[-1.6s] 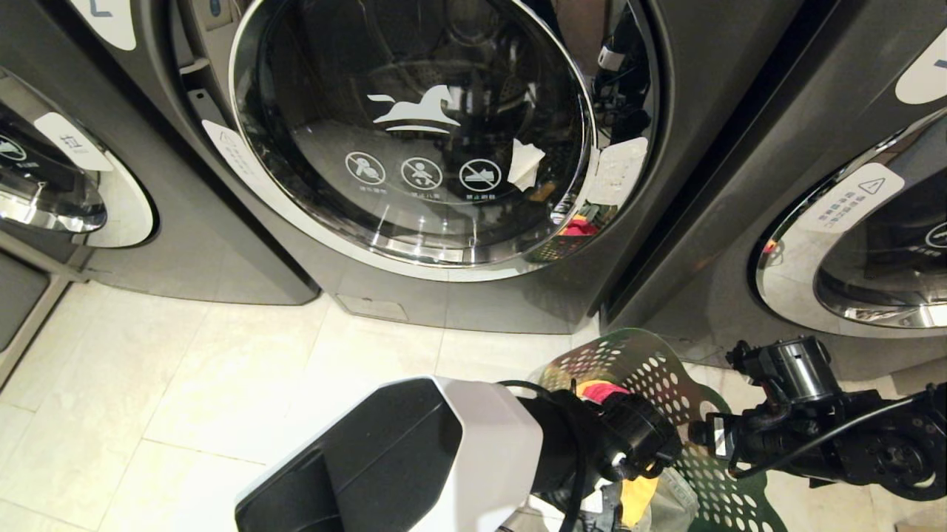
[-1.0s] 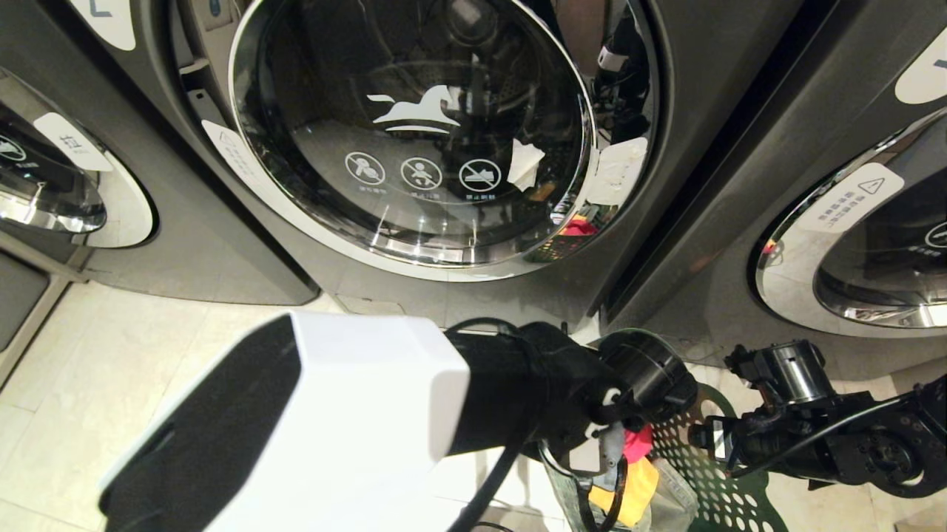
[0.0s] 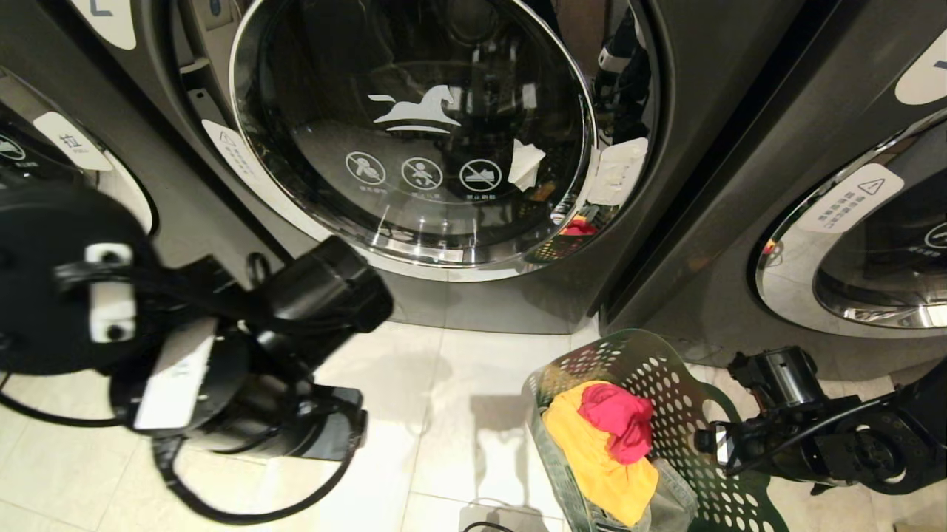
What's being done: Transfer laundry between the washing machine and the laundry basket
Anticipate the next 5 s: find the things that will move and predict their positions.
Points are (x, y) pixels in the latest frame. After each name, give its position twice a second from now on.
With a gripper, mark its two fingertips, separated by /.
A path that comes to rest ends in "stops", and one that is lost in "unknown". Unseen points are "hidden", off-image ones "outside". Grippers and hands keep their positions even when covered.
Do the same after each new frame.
green perforated laundry basket: (651, 443) (649, 443) (648, 443) (647, 444) (646, 446) (646, 445) (650, 445) (668, 443) (687, 438) (693, 437) (695, 437)
robot's left gripper: (277, 427)/(366, 438) outside/(152, 523) outside outside outside outside outside stops
robot's right gripper: (693, 439)/(770, 450) (682, 414)/(754, 425) (695, 422)/(716, 422) (706, 437)/(712, 437) (708, 442)/(714, 442) (697, 442)/(703, 442) (714, 439)/(720, 439) (751, 432)/(757, 433) (775, 422)/(782, 423) (778, 423)/(784, 424) (758, 423)/(800, 430)

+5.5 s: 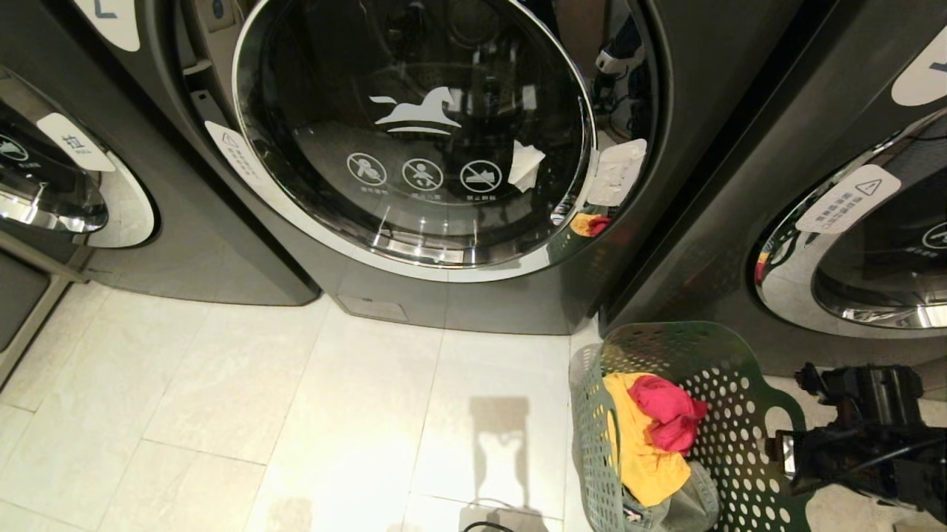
green perforated laundry basket: (695, 437) (695, 437) (695, 437) (695, 437) (695, 437) (695, 437) (695, 439) (688, 445) (679, 454) (672, 462) (667, 466)
round glass washing machine door: (420, 106) (420, 106) (420, 106) (421, 107) (421, 109) (422, 109) (423, 113) (428, 130) (436, 164) (441, 191) (444, 206)
robot's right gripper: (763, 442)/(831, 450) (813, 453)/(867, 456) (853, 484)/(856, 484) outside outside outside stops

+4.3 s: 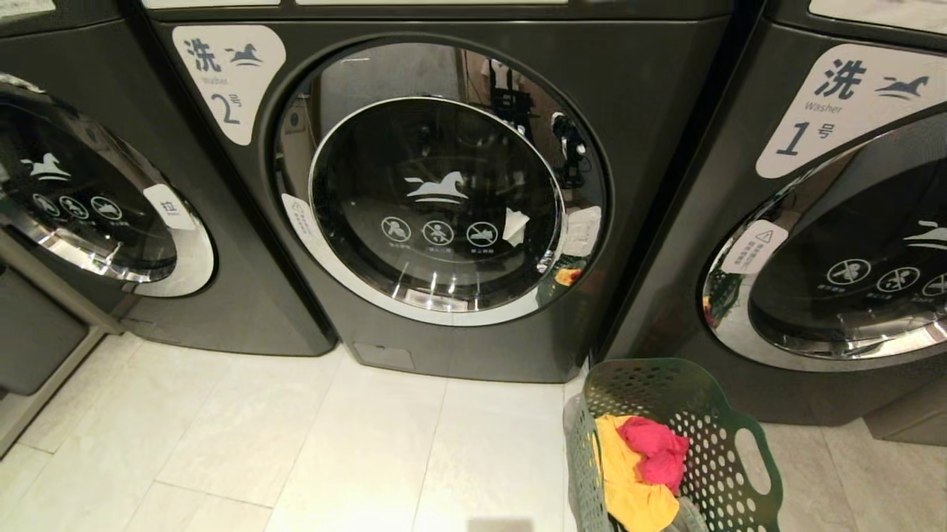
green perforated laundry basket: (675, 460) (670, 464) (665, 469) (659, 471) (654, 458) (654, 458) (636, 458) (591, 458) (539, 458) (505, 458) (524, 459)
round glass washing machine door: (440, 183) (443, 199) (446, 214) (449, 228) (453, 217) (453, 217) (436, 216) (389, 217) (347, 218) (320, 219) (349, 214)

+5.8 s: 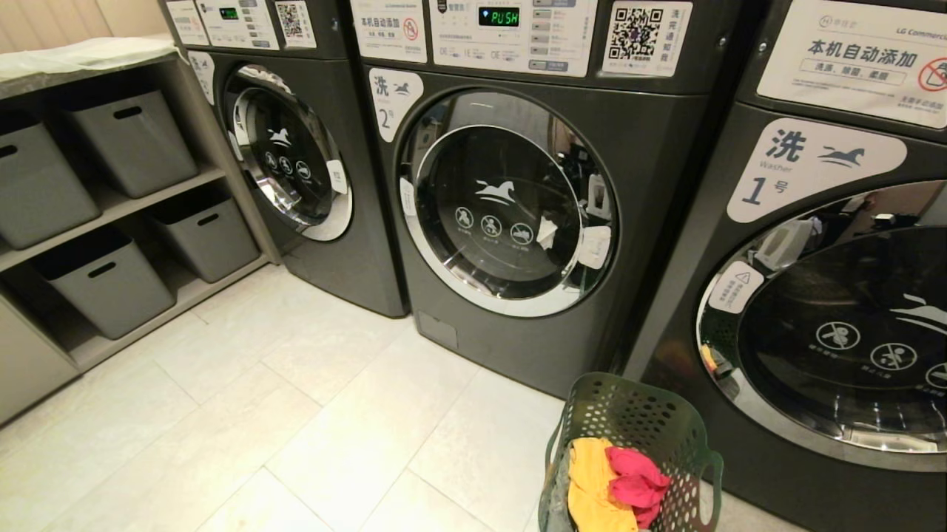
green perforated laundry basket: (629, 468) (633, 470) (627, 467) (535, 467) (443, 467) (367, 468) (353, 470) stops
round glass washing machine door: (505, 202) (509, 202) (502, 202) (352, 236) (201, 269) (78, 298) (59, 312) (52, 318) stops
robot's left gripper: outside outside outside outside outside outside outside outside outside (146, 316)/(161, 309) (120, 324)/(150, 305)

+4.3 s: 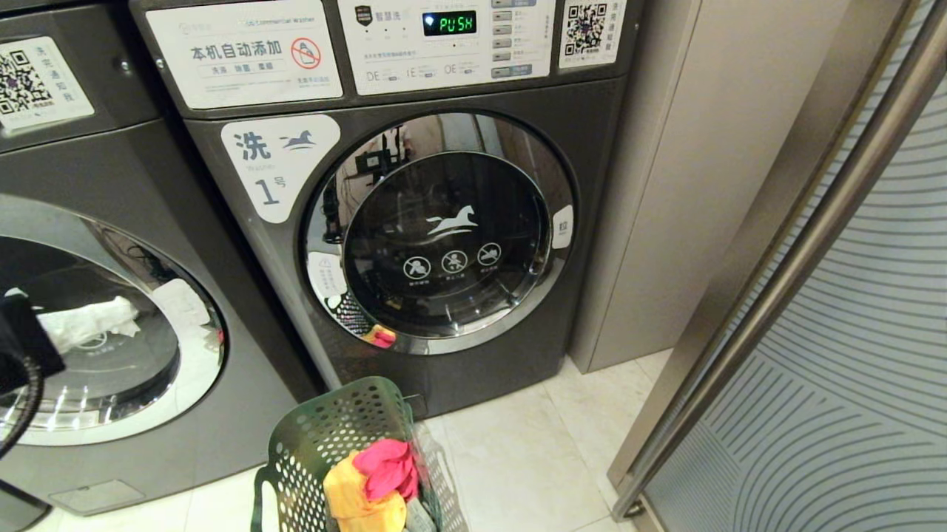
robot's left gripper: (134, 310)/(136, 309) (123, 333)/(149, 315) (134, 304)/(171, 293) (141, 322)/(181, 318) (128, 305)/(168, 305) (96, 317)/(140, 319) (119, 321)/(158, 323) (150, 312)/(185, 316) (156, 311)/(191, 316) (176, 305)/(209, 311) (186, 302)/(217, 309)

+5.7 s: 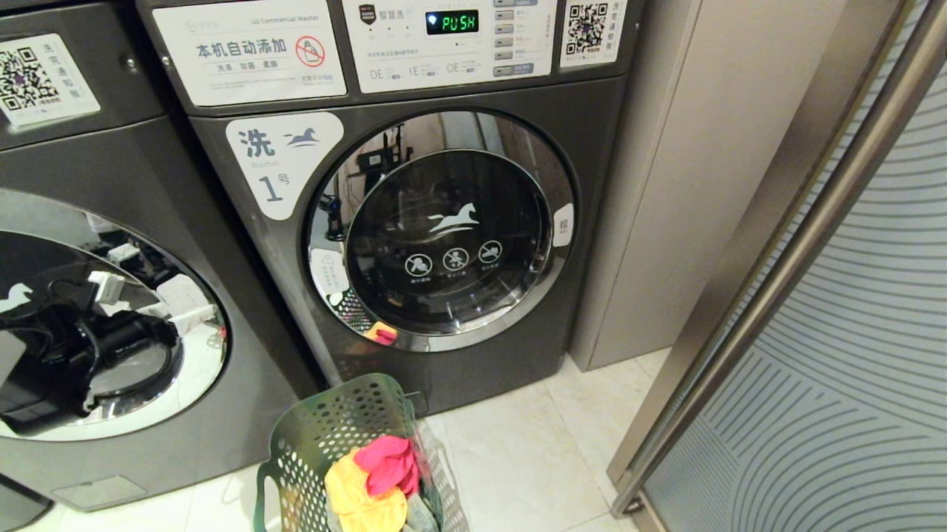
round glass washing machine door: (55, 313) (53, 313) (52, 313) (50, 315) (52, 318) (47, 321) (47, 321) (44, 323) (35, 338) (23, 367) (14, 417)
robot's left gripper: (192, 302)/(221, 310) (198, 301)/(222, 314) (207, 304)/(227, 319) (214, 308)/(230, 326) (213, 312)/(227, 332) (171, 318)/(188, 335) (132, 322)/(153, 337) (100, 323)/(121, 335) (59, 334)/(84, 343) outside outside

